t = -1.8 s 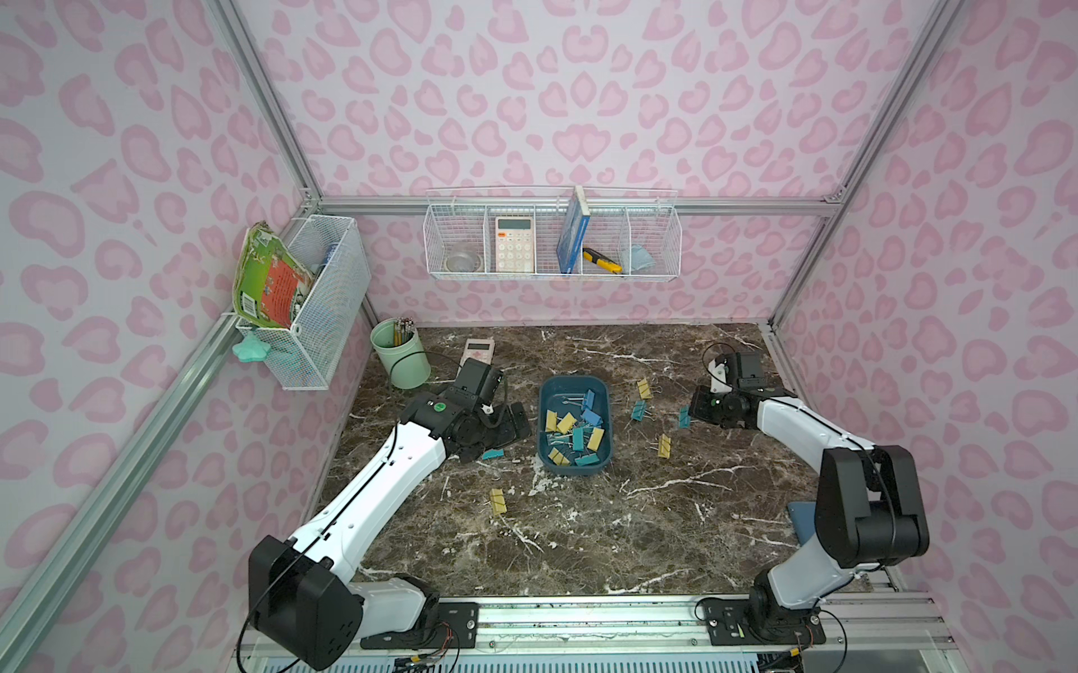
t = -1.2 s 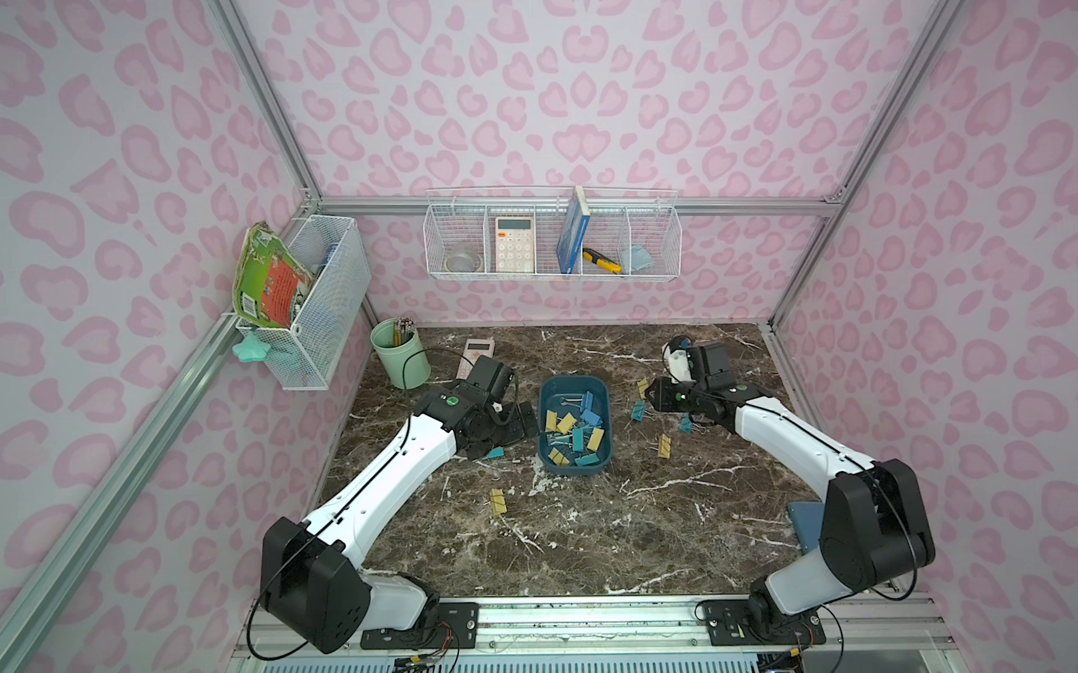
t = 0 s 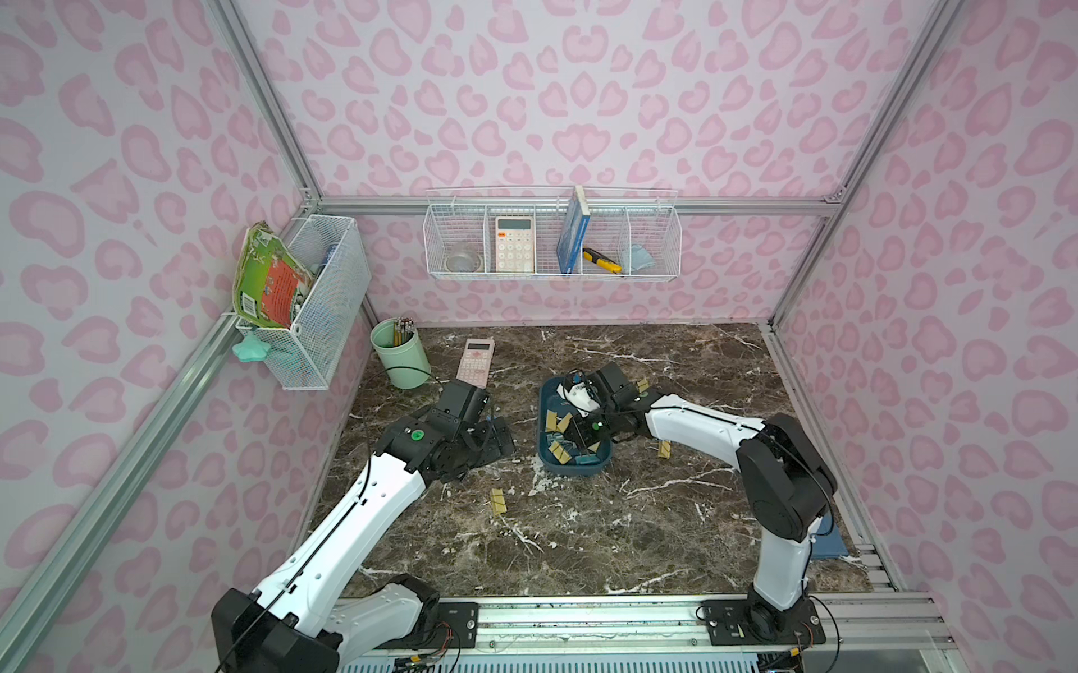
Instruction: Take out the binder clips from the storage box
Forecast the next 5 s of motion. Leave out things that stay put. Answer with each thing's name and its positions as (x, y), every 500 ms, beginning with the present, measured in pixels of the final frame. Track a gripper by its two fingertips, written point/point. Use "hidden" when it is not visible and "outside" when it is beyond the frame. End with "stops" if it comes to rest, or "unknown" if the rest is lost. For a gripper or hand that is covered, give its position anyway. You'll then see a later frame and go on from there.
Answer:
yellow binder clip: (559, 453) (596, 426) (647, 478) (659, 490) stops
robot's left gripper: (468, 458)/(511, 438) (480, 448)/(522, 430) (495, 440)/(536, 424) (515, 438)/(555, 423) (547, 418)/(564, 413) (554, 400)/(564, 398) (578, 419)/(585, 419) (582, 427)/(589, 426) (585, 418)/(586, 418) (544, 416)/(544, 416) (484, 458)/(485, 457)
robot's right gripper: (564, 437)/(565, 436) (603, 414)/(605, 414) (654, 466)/(656, 465) (660, 466)/(675, 466) (652, 426)/(688, 427) (651, 422)/(688, 423) (650, 424)/(686, 426) (650, 425)/(687, 427) (649, 426)/(686, 428) (624, 424)/(660, 422) (603, 425)/(637, 420)

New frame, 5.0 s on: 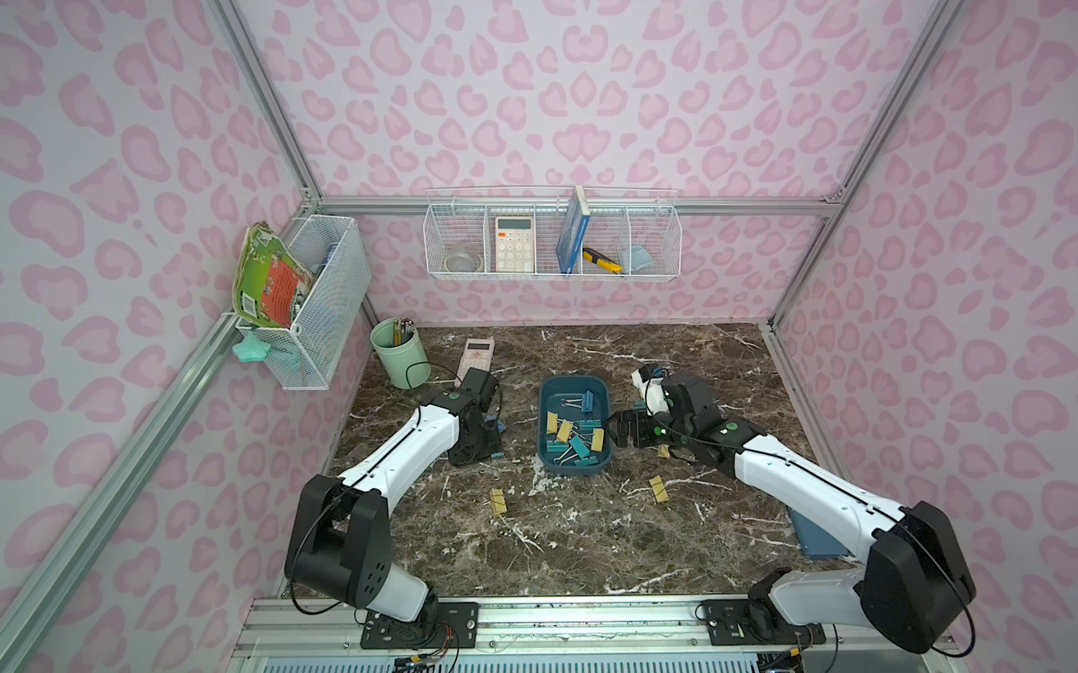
robot's left gripper: (486, 455)/(487, 455) (469, 488)/(470, 488) (464, 468)/(482, 461) (536, 398)/(548, 398) (569, 389)/(579, 390) (574, 396)/(584, 397) (575, 410)/(586, 411) (574, 398)/(592, 400) (575, 395)/(594, 397) (578, 411)/(596, 413) (577, 417)/(593, 422)
robot's right gripper: (603, 425)/(638, 420) (604, 425)/(639, 420) (605, 424)/(640, 418) (626, 420)/(662, 417) (641, 421)/(680, 420) (642, 425)/(681, 426) stops

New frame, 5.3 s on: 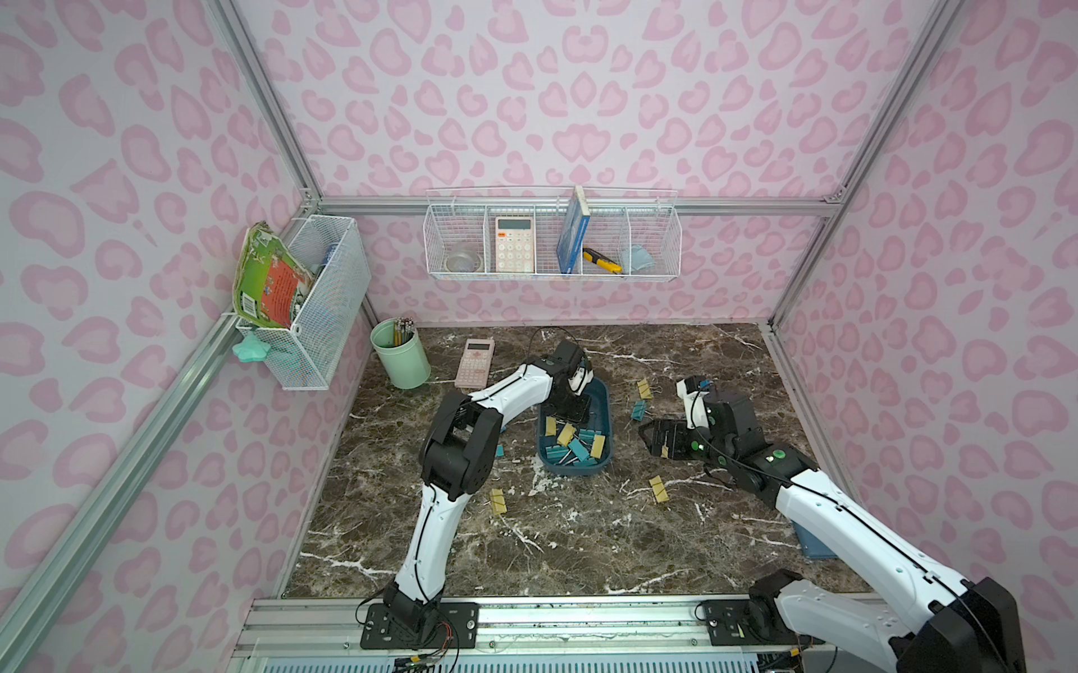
yellow binder clip: (551, 426) (552, 422) (552, 422) (552, 422) (552, 422) (550, 421) (549, 421) (549, 421) (549, 421) (549, 421) (589, 411)
robot's left gripper: (576, 413)/(589, 417) (576, 398)/(588, 399) (569, 406)/(584, 411) (572, 408)/(576, 410) (576, 401)/(576, 402) (560, 386)/(560, 386) (489, 429)/(490, 429) (477, 448)/(478, 448) (463, 444)/(483, 440) (445, 434)/(487, 422) (443, 434)/(487, 419)
robot's right gripper: (640, 430)/(677, 431) (640, 430)/(677, 431) (638, 432)/(675, 433) (638, 432)/(675, 433) (638, 431)/(675, 432) (627, 428)/(663, 426) (599, 428)/(634, 421) (593, 426)/(628, 419) (563, 404)/(587, 400) (553, 404)/(564, 403) (558, 397)/(560, 397)

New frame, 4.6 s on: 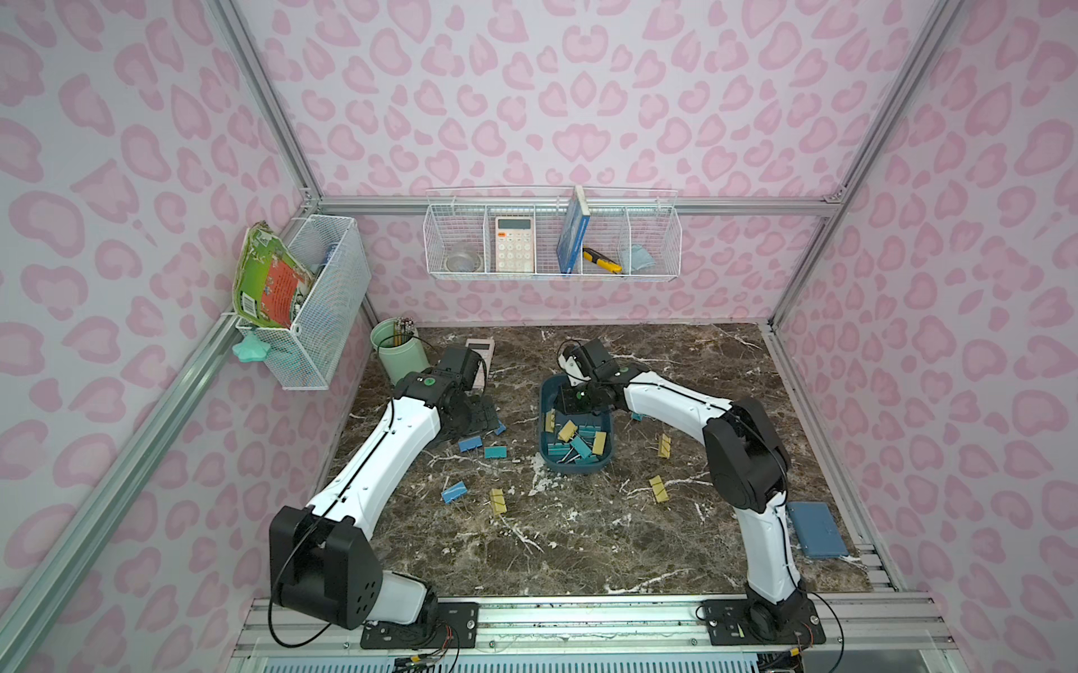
yellow binder clip: (549, 421) (600, 409) (650, 397) (690, 387) (687, 386) (684, 385) (684, 385) (684, 385) (684, 385) hidden hidden
teal binder clip: (586, 431) (586, 431) (586, 431) (586, 431) (586, 431) (586, 431) (586, 431) (586, 431) (586, 431) (568, 431) (538, 431)
robot's left gripper: (445, 433)/(488, 419) (444, 432)/(487, 417) (456, 421)/(498, 406) (456, 419)/(497, 401) (458, 420)/(496, 400) (520, 417)/(547, 413) (567, 410)/(581, 411) (578, 412)/(591, 413) (584, 420)/(595, 420) (585, 417)/(586, 417) (565, 390)/(566, 390)
robot's right gripper: (554, 405)/(562, 404) (563, 392)/(565, 392) (667, 392)/(669, 392) (710, 375)/(711, 376) (702, 370)/(715, 382) (674, 362)/(707, 376) (670, 376)/(706, 388) (676, 388)/(713, 400) (677, 393)/(713, 406) (676, 395)/(712, 408) (660, 389)/(695, 400)

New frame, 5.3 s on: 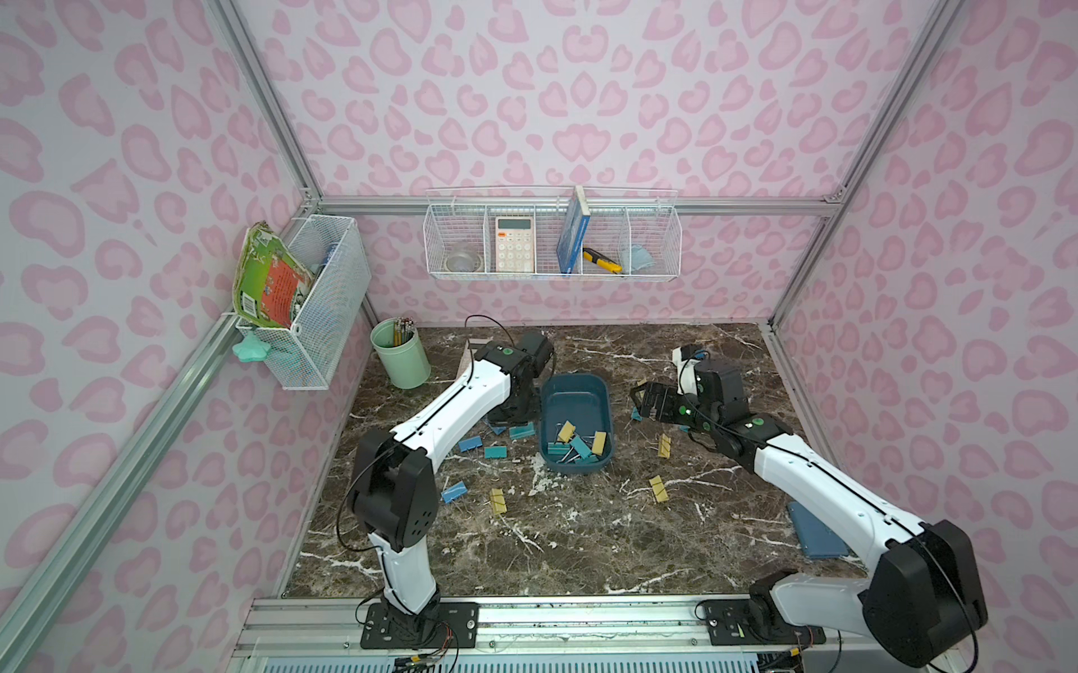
teal binder clip: (520, 431) (462, 455) (443, 464) (443, 468) (443, 468) (443, 468) (443, 468) (443, 468) (443, 468) hidden hidden
robot's left gripper: (517, 419)/(518, 419) (453, 445)/(453, 445) (433, 459)/(441, 455) (438, 443)/(460, 432) (450, 432)/(487, 415) (457, 439)/(495, 419) (461, 446)/(500, 426) (464, 441)/(503, 421) (513, 431)/(544, 417) (557, 421)/(571, 410) (573, 415)/(581, 405)
robot's right gripper: (631, 392)/(667, 397) (595, 395)/(630, 394) (590, 402)/(625, 401) (599, 420)/(623, 418) (605, 435)/(614, 434) (615, 415)/(617, 415) (614, 434)/(616, 434) (613, 437)/(616, 438) (605, 417)/(630, 420) (638, 404)/(680, 409) (672, 400)/(713, 410)

